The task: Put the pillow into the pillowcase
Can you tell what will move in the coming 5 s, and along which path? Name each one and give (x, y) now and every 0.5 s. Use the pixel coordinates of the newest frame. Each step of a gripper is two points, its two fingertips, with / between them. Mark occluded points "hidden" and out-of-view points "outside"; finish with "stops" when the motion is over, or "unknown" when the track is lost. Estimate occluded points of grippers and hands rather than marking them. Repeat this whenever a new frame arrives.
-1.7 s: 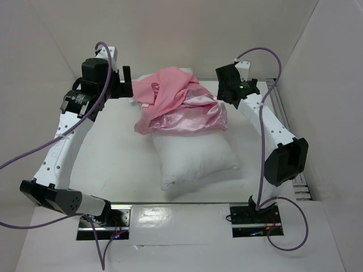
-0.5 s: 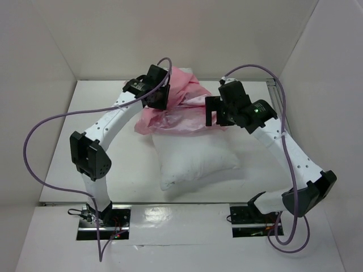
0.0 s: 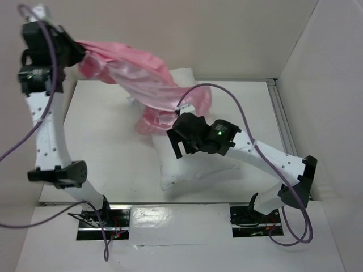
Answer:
white pillow: (183, 128) (193, 115) (203, 117) (208, 129) (220, 129) (245, 132) (254, 136) stops
pink pillowcase: (147, 85) (130, 99) (123, 105) (125, 104) (127, 107) (127, 108) (137, 124) (151, 140) (151, 140) (150, 135) (136, 108)
robot's left gripper: (86, 48)/(86, 48) (71, 50)/(71, 50) (81, 57)/(81, 57) (82, 60)/(82, 60) (86, 67)/(86, 67) (88, 66)/(88, 66) (161, 132)/(168, 130) (124, 135)/(138, 129) (120, 163)/(134, 153) (127, 135)/(127, 135) (87, 55)/(87, 55)
robot's right gripper: (178, 150)/(198, 141) (191, 143)/(191, 143) (233, 132)/(233, 132) (203, 130)/(224, 126) (213, 118)/(213, 118) (249, 121)/(253, 121) (206, 109)/(226, 108) (186, 141)/(201, 135) (178, 173)/(192, 165) (182, 161)/(182, 161) (174, 76)/(174, 76)

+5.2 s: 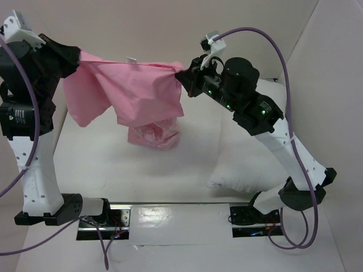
pink pillowcase: (129, 96) (129, 88) (129, 80) (137, 85) (153, 112) (168, 138) (168, 138) (161, 107) (153, 124) (149, 135) (149, 136)
robot's left gripper: (77, 47)/(77, 47) (77, 33)/(77, 33) (68, 3)/(68, 3) (96, 69)/(96, 69) (107, 111)/(119, 102) (112, 119)/(124, 110) (128, 116)/(128, 116) (101, 63)/(101, 63) (92, 87)/(92, 87) (109, 103)/(116, 98) (150, 136)/(163, 136)
robot's right gripper: (177, 73)/(177, 73) (181, 46)/(181, 46) (181, 4)/(181, 4) (190, 64)/(190, 64) (192, 107)/(207, 106) (147, 153)/(164, 144) (147, 175)/(153, 170) (169, 107)/(169, 107) (163, 152)/(164, 151) (178, 157)/(182, 154) (180, 148)/(190, 148)

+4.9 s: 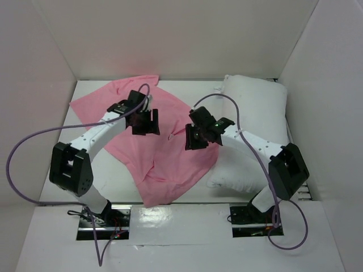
pink pillowcase: (149, 136) (149, 136) (151, 135) (152, 135) (152, 135) (153, 134) (153, 133) (156, 135) stops
robot's left gripper: (145, 134)/(159, 133) (139, 138)/(151, 136) (144, 140)/(155, 139) (157, 147)/(169, 149) (161, 147)/(161, 147) (159, 141)/(159, 141) (159, 113)/(159, 113) (145, 119)/(158, 117) (152, 119)/(166, 117) (152, 120)/(166, 119) (150, 120)/(162, 118)
robot's right gripper: (186, 149)/(192, 148) (154, 165)/(167, 162) (168, 168)/(168, 168) (172, 169)/(172, 169) (173, 168)/(173, 168) (177, 169)/(177, 169) (168, 173)/(183, 170) (201, 126)/(212, 127) (224, 150)/(236, 154) (241, 74)/(257, 83) (221, 88)/(221, 88)

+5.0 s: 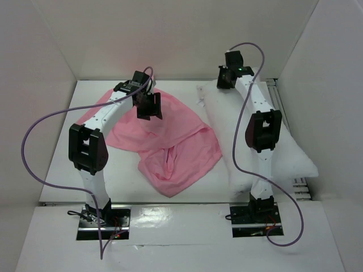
white pillow: (253, 135) (240, 133) (239, 126) (242, 132) (246, 137) stops
pink pillowcase: (158, 137) (153, 145) (153, 145) (153, 145) (154, 145) (154, 146) (152, 145) (142, 138) (133, 135) stops
robot's left gripper: (150, 119)/(162, 118) (147, 116)/(161, 114) (167, 113)/(180, 111) (175, 114)/(185, 112) (180, 121)/(193, 121) (129, 129)/(144, 126) (140, 133)/(151, 130) (117, 114)/(117, 114) (94, 110)/(109, 103) (116, 137)/(131, 135) (118, 147)/(133, 148)
robot's right gripper: (217, 88)/(217, 88) (191, 98)/(209, 98) (255, 111)/(271, 120) (258, 135)/(258, 135) (252, 125)/(270, 137) (188, 128)/(206, 127) (183, 153)/(201, 151) (189, 142)/(208, 141) (184, 144)/(202, 142) (183, 139)/(201, 137) (184, 139)/(203, 138)

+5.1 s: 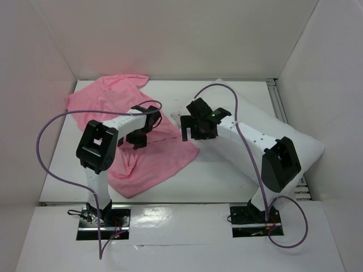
white pillow: (247, 137) (247, 137) (247, 137) (247, 137) (247, 137) (247, 137) (247, 137) (249, 139) (233, 151) (215, 166) (209, 161)
robot's left gripper: (118, 146)/(133, 148) (119, 138)/(132, 140) (122, 142)/(138, 148) (125, 139)/(138, 145) (133, 140)/(139, 143) (139, 131)/(139, 131) (141, 127)/(141, 127) (145, 115)/(145, 115) (151, 106)/(151, 106) (152, 108)/(152, 108) (149, 108)/(149, 108)
robot's right gripper: (185, 140)/(203, 138) (186, 140)/(205, 138) (187, 139)/(205, 138) (187, 139)/(206, 138) (188, 139)/(207, 137) (194, 131)/(214, 130) (191, 119)/(211, 117) (202, 112)/(206, 111) (204, 113)/(204, 113) (170, 167)/(170, 167) (163, 153)/(163, 153)

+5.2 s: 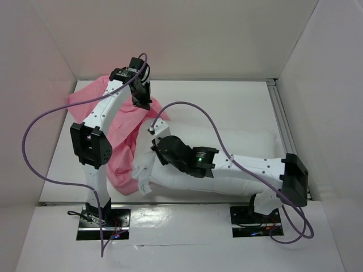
white pillow: (206, 159) (201, 146) (205, 140) (209, 133) (211, 129) (211, 129) (210, 128) (208, 126) stops
pink pillowcase: (125, 131) (122, 125) (124, 122) (127, 118) (128, 116) (128, 116) (128, 115) (125, 111) stops
robot's left gripper: (149, 109)/(149, 109) (150, 110)/(150, 110) (144, 107)/(144, 107) (140, 114)/(145, 112) (116, 139)/(132, 134) (125, 146)/(137, 142) (131, 138)/(131, 138) (141, 136)/(141, 136) (145, 143)/(145, 143) (147, 140)/(147, 140) (153, 132)/(153, 132)
robot's right gripper: (157, 149)/(157, 149) (154, 131)/(154, 131) (159, 123)/(159, 123) (163, 120)/(163, 120) (166, 117)/(166, 117) (166, 116)/(166, 116) (165, 114)/(165, 114) (155, 107)/(155, 107) (147, 107)/(162, 109) (225, 97)/(244, 107) (248, 129)/(258, 137)

